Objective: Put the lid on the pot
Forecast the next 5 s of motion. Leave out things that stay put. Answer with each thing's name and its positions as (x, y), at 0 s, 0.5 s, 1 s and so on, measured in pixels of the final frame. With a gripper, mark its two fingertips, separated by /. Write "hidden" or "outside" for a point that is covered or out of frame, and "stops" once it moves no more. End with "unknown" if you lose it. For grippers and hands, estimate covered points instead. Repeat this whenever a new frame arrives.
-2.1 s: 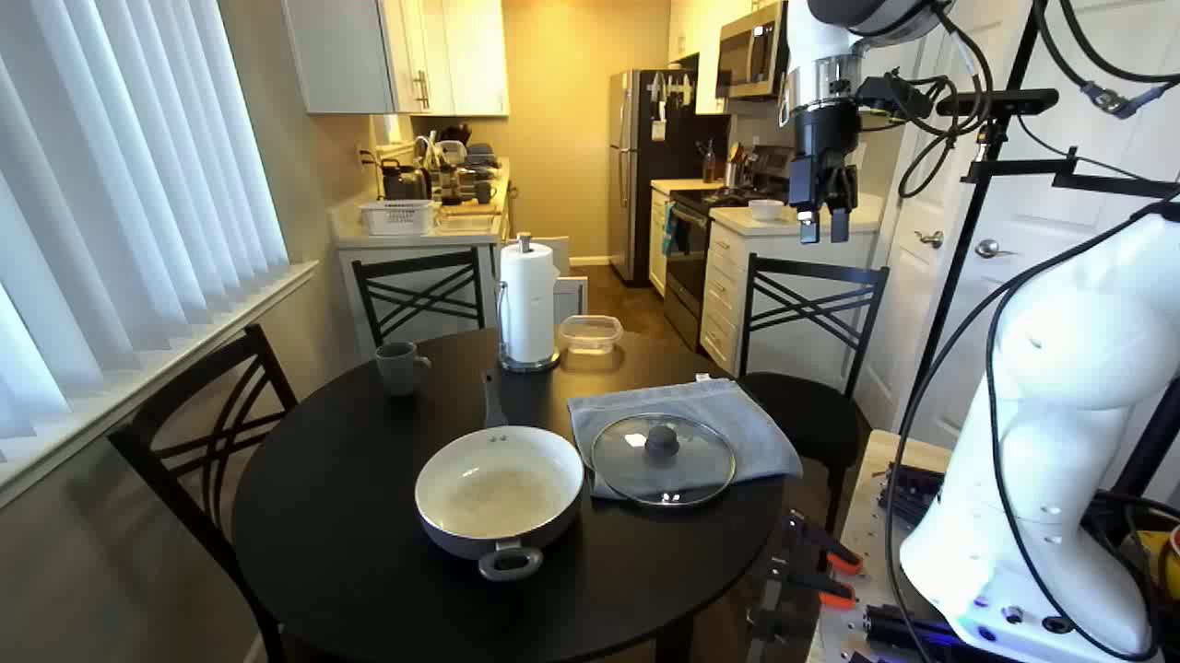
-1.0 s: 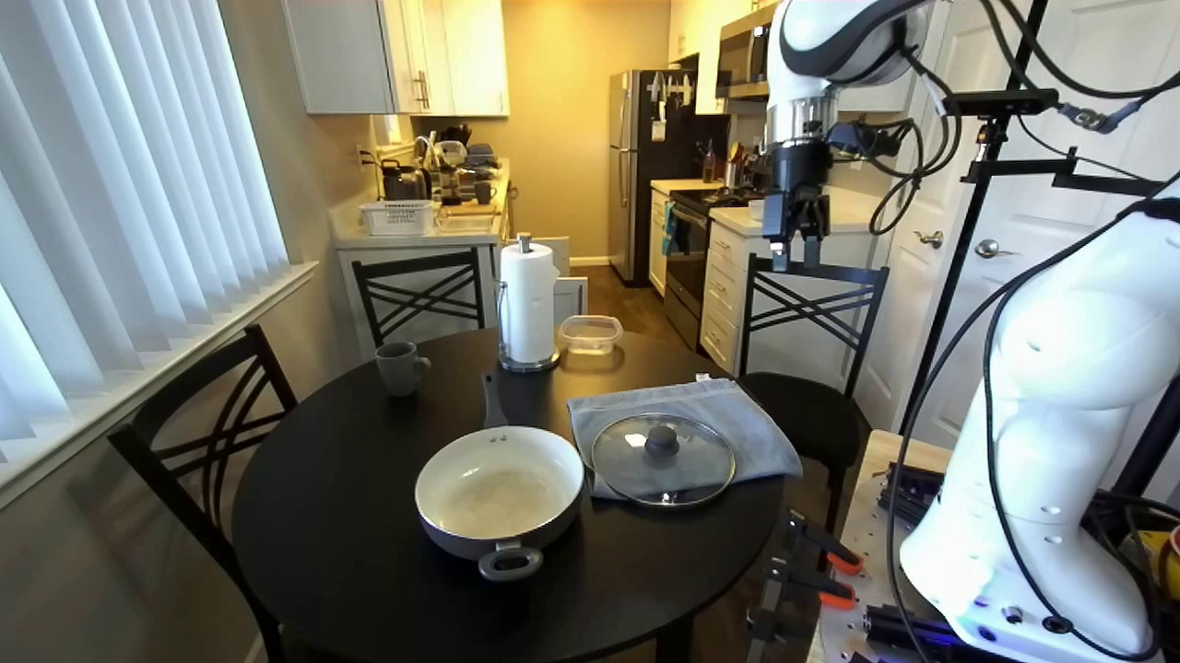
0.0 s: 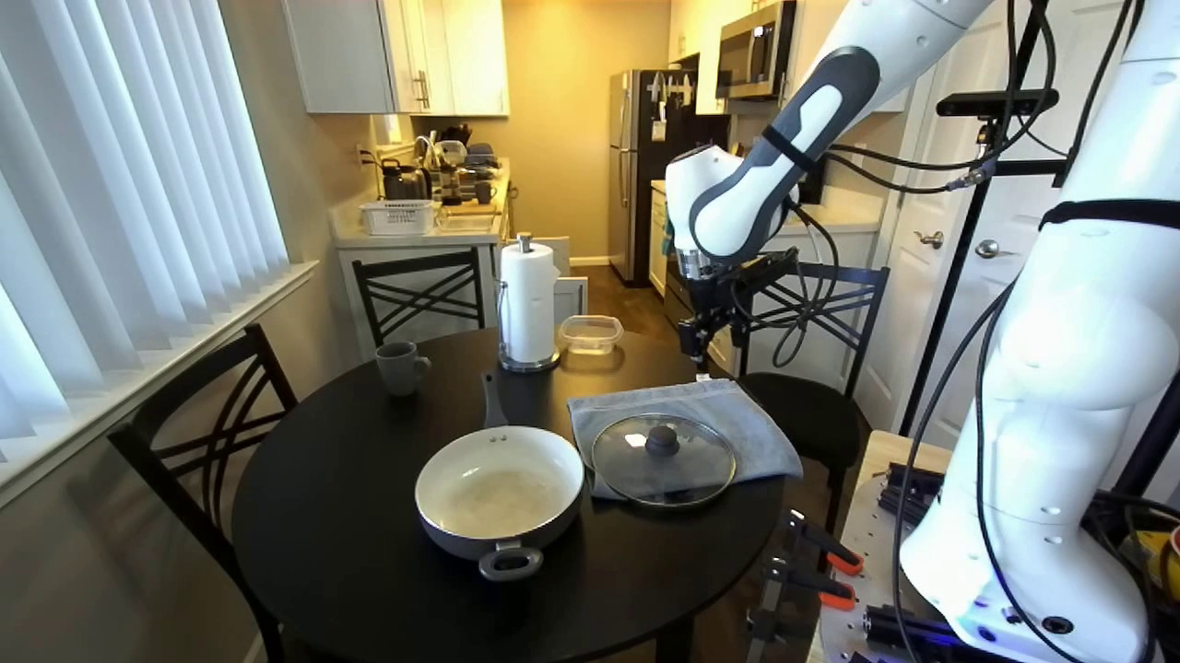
gripper: (737, 347)/(705, 370) (735, 348)/(703, 371) (726, 381)/(697, 407) (704, 412)/(677, 439) (696, 430)/(668, 453) (690, 431)/(662, 451) (683, 420)/(654, 438) (675, 430)/(647, 449) (677, 437)/(649, 457) (672, 441)/(644, 462) (672, 443)/(641, 464)

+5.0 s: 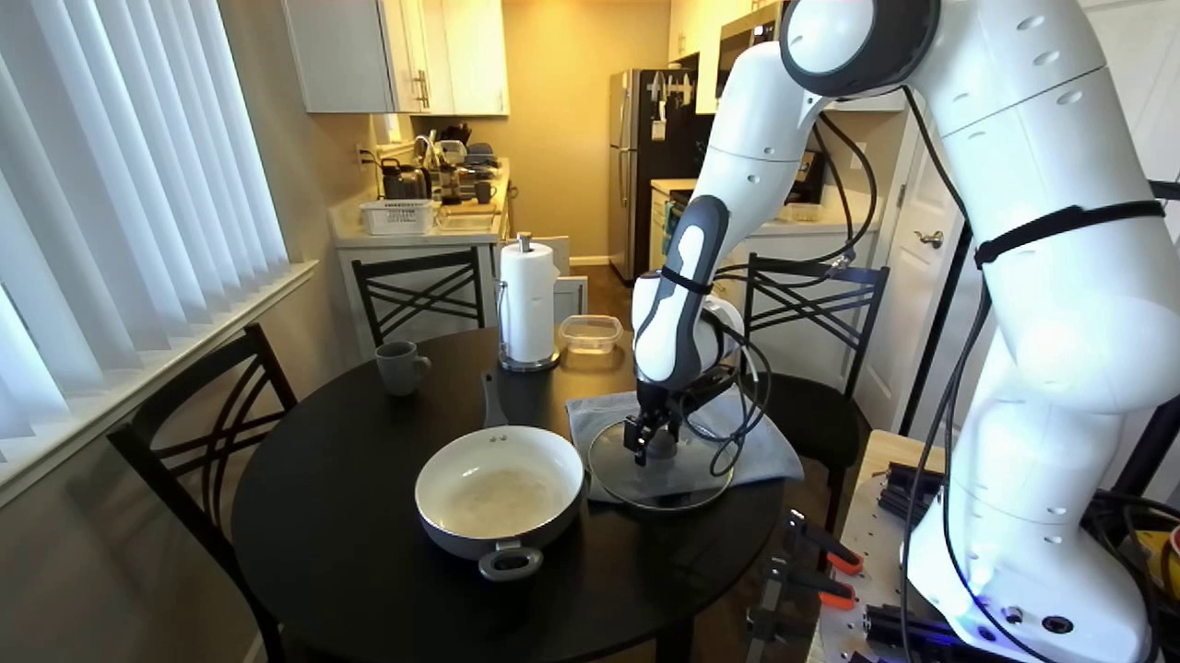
gripper: (672, 443)/(641, 464) (677, 442)/(646, 461) (684, 421)/(651, 437) (689, 417)/(657, 434) (687, 416)/(657, 434) (686, 426)/(658, 445) (681, 434)/(654, 454) (679, 435)/(652, 456) (681, 432)/(654, 452) (676, 435)/(653, 454) (670, 437)/(654, 450)

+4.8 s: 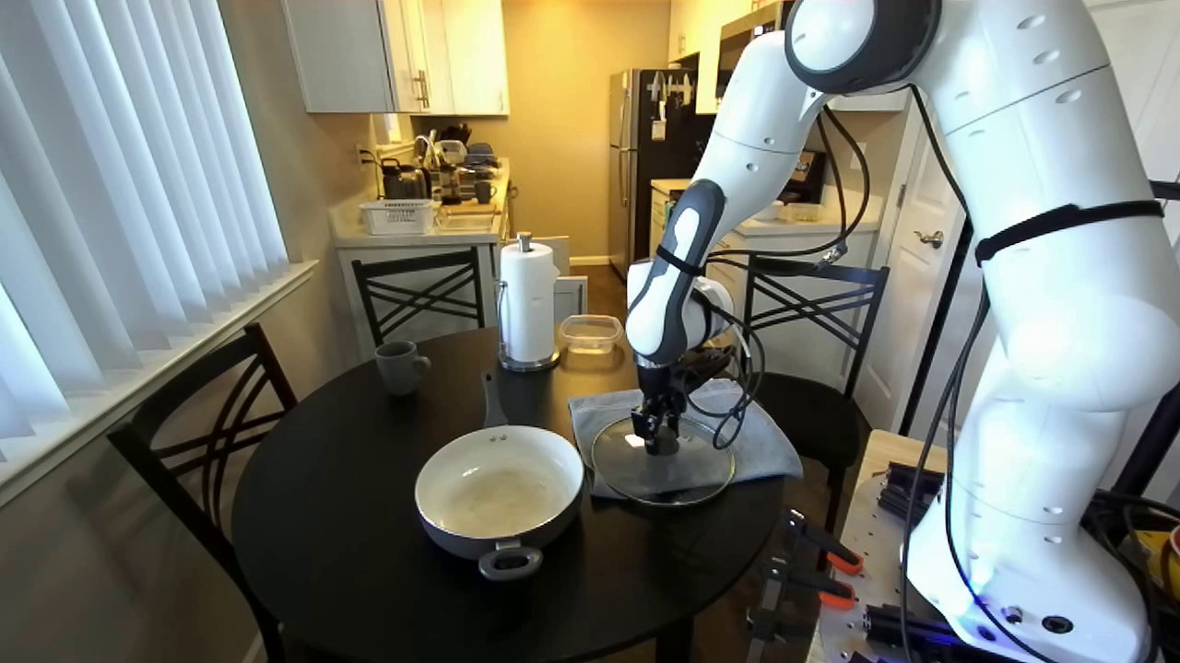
glass lid with gray knob: (664, 459) (664, 459) (670, 459) (677, 445) (686, 429) (656, 430) (625, 440) (576, 442) (531, 470) (511, 470) (500, 473)
gripper: (673, 438)/(654, 453) (670, 436)/(654, 450) (677, 436)/(660, 450) (684, 421)/(667, 437) (689, 404)/(672, 420) (660, 401)/(645, 420) (627, 410)/(614, 431) (577, 409)/(564, 432) (533, 432)/(520, 457) (510, 430)/(495, 454) (510, 436)/(493, 459)

